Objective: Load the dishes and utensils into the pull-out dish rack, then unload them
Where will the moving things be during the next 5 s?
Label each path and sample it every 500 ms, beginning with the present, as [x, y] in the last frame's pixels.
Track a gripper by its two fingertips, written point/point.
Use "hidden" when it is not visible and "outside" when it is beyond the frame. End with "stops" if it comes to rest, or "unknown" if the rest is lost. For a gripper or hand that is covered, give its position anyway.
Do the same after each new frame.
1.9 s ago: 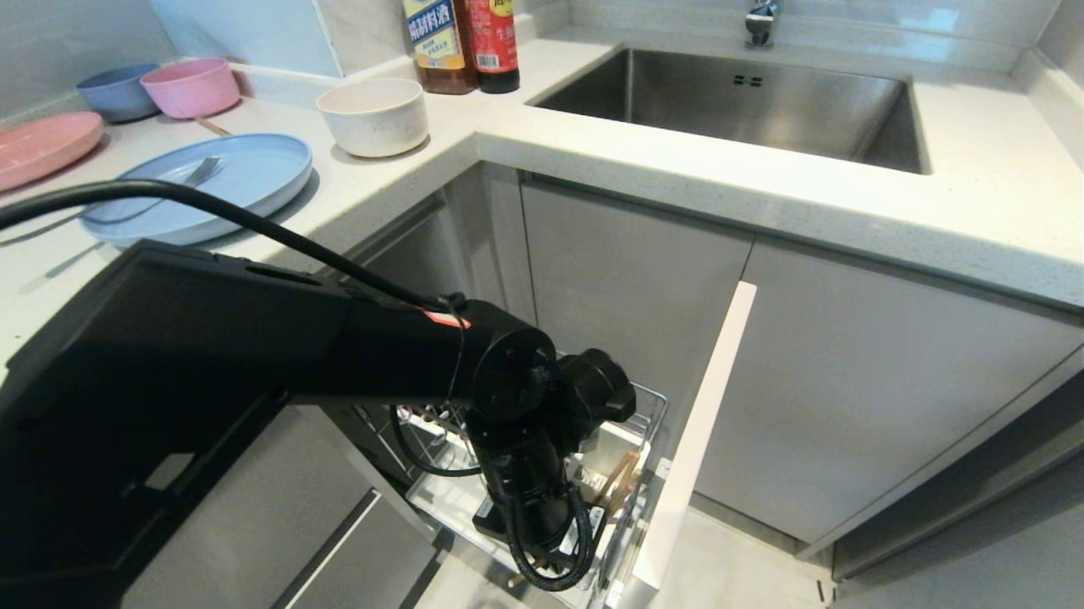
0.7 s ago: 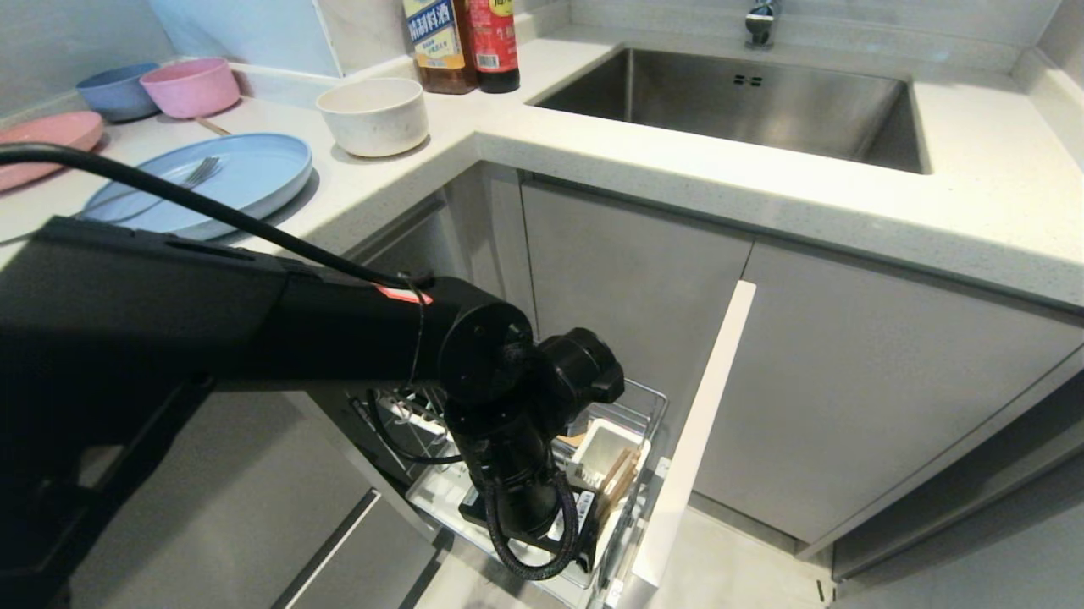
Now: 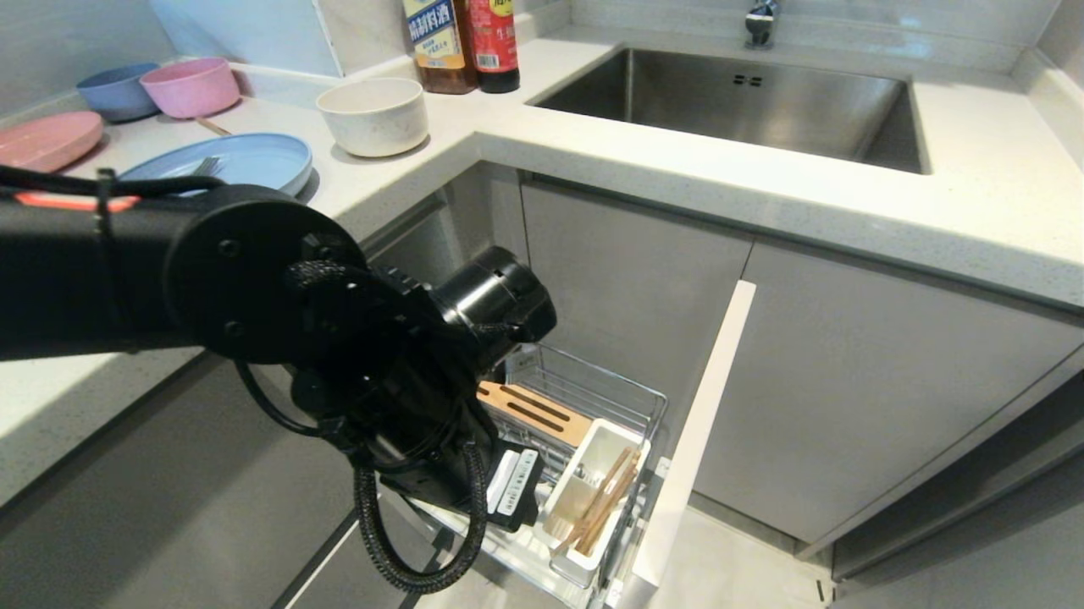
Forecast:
robot's left gripper: [478, 508]/[530, 528] [413, 422]/[415, 423] [225, 258]/[227, 258] outside outside outside/[80, 187] [43, 200]/[137, 202] [81, 205]/[171, 206] [110, 213]/[197, 215] [112, 210]/[202, 214] [87, 216]/[188, 220]

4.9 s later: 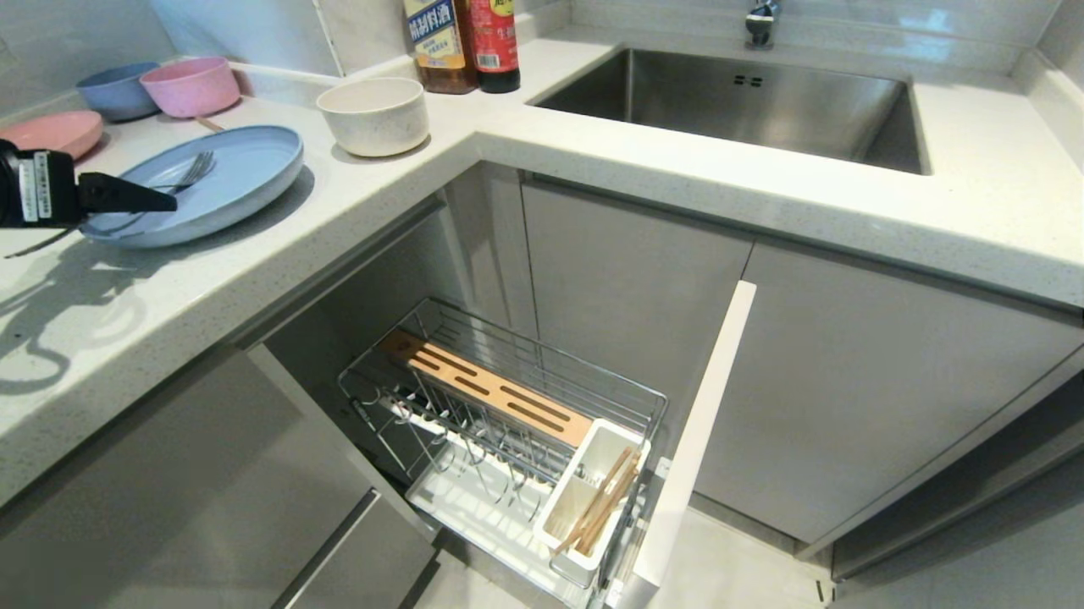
metal fork: [124, 200] [129, 198] [133, 196] [134, 196] [134, 196] [135, 197] [137, 197] [143, 199] [158, 198] [159, 183] [161, 155]
robot's left gripper: [88, 215]/[189, 220] [91, 216]/[191, 221] [90, 193]/[192, 199] [124, 208]/[219, 215] [142, 210]/[233, 217] [154, 209]/[244, 217] [143, 211]/[237, 219] [145, 215]/[238, 222] [182, 217]/[199, 218] [189, 217]/[191, 217] [164, 137]/[167, 136]

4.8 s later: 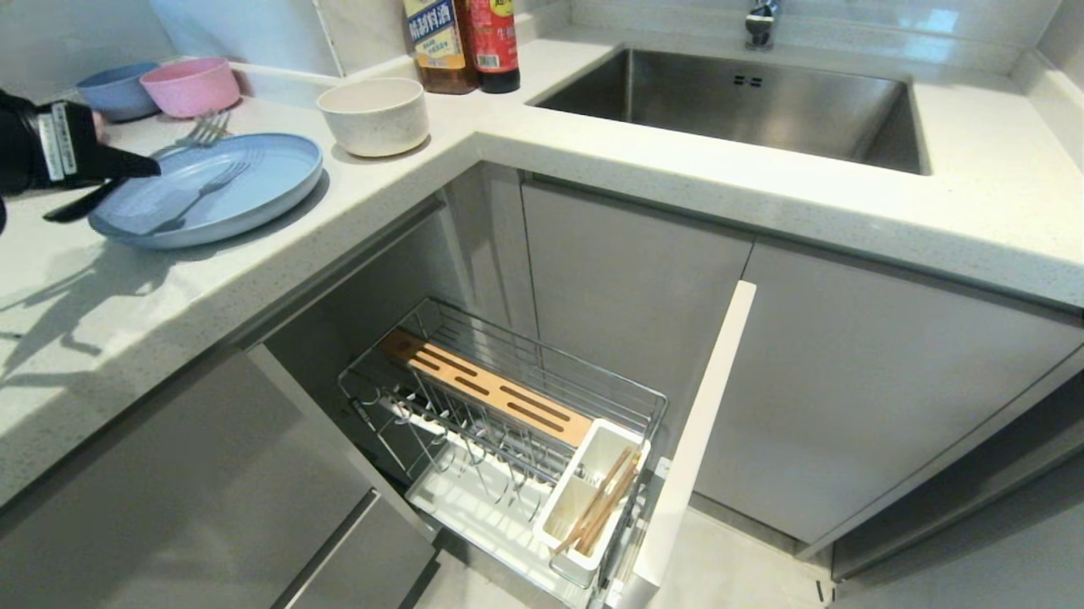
metal fork: [144, 166] [187, 138] [230, 110] [421, 262] [473, 365] [533, 416] [557, 434] [570, 445] [584, 457] [584, 462] hidden
robot's left gripper: [168, 182]/[171, 182] [175, 87]/[177, 85] [272, 126]/[274, 124] [452, 273]/[454, 272] [497, 378]/[500, 378] [539, 432]/[542, 432] [578, 462]/[581, 463] [587, 473]/[590, 473] [596, 480]/[598, 480] stops

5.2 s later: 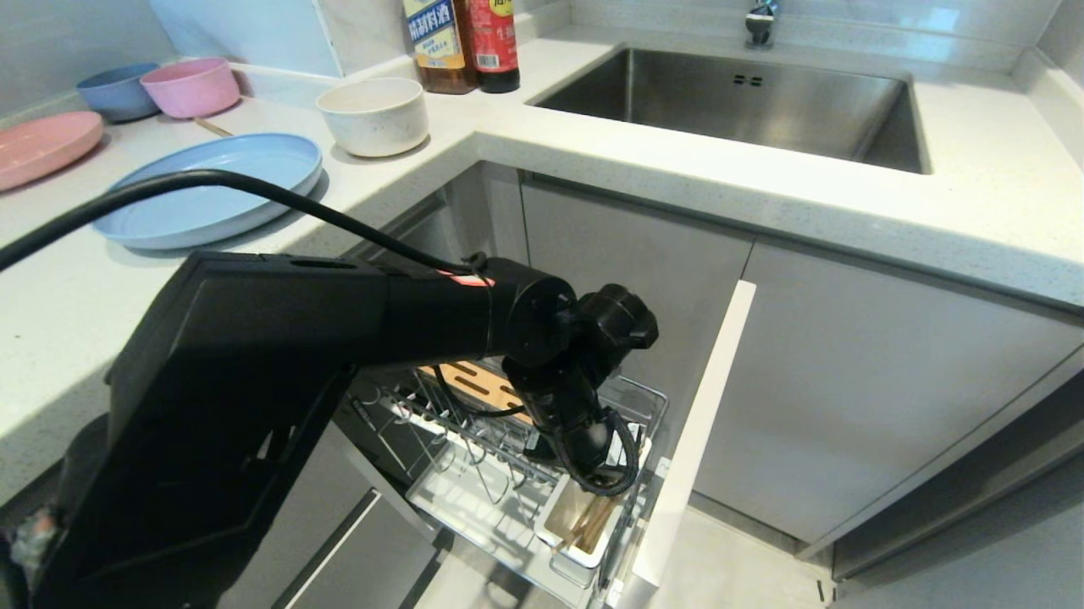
robot's left gripper: [601, 484]/[603, 485] [600, 487]/[602, 487] [588, 485]/[613, 491] [568, 470]/[630, 484] [545, 430]/[611, 443] [556, 393]/[557, 393] [451, 248]/[453, 248] [316, 72]/[317, 71] [336, 47]/[338, 46] [356, 75]/[358, 74] [353, 82]/[382, 80]

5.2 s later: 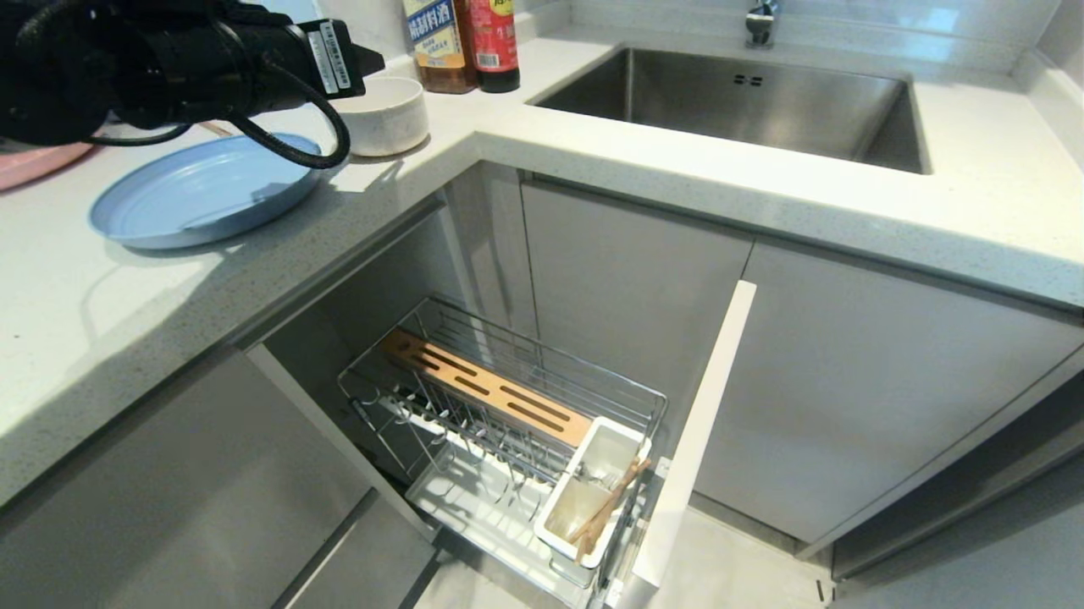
white speckled bowl: [373, 117] [373, 117] [373, 117] [373, 117] [373, 117] [372, 114] [366, 102] [365, 101] [354, 98] [329, 95] [311, 76]
robot's left gripper: [348, 80]/[397, 77] [344, 79]/[420, 81] [341, 68]/[427, 78] [348, 73]/[435, 89] [355, 93]/[438, 112] [354, 104]/[436, 122] [356, 119]/[437, 137] [355, 122]/[436, 140] [361, 129]/[427, 141] [391, 132]/[392, 132] [382, 116]/[383, 116]

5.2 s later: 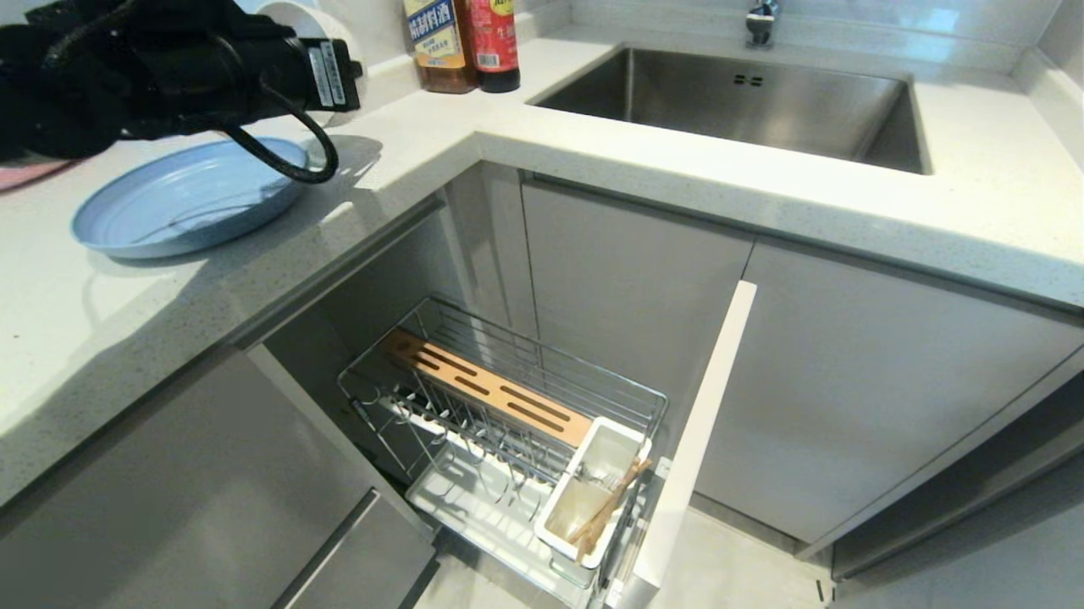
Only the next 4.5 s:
white speckled bowl: [305, 64] hidden [406, 27] [467, 135] [530, 258] [540, 306] [548, 327] [558, 335] [562, 341] [564, 345]
robot's left gripper: [374, 84]/[375, 84] outside outside [495, 87]/[496, 84] [550, 211]/[551, 210] [549, 265]/[550, 264] [557, 298]/[557, 296] [565, 307]/[565, 306] [570, 317]/[570, 316] [572, 324]/[572, 323]

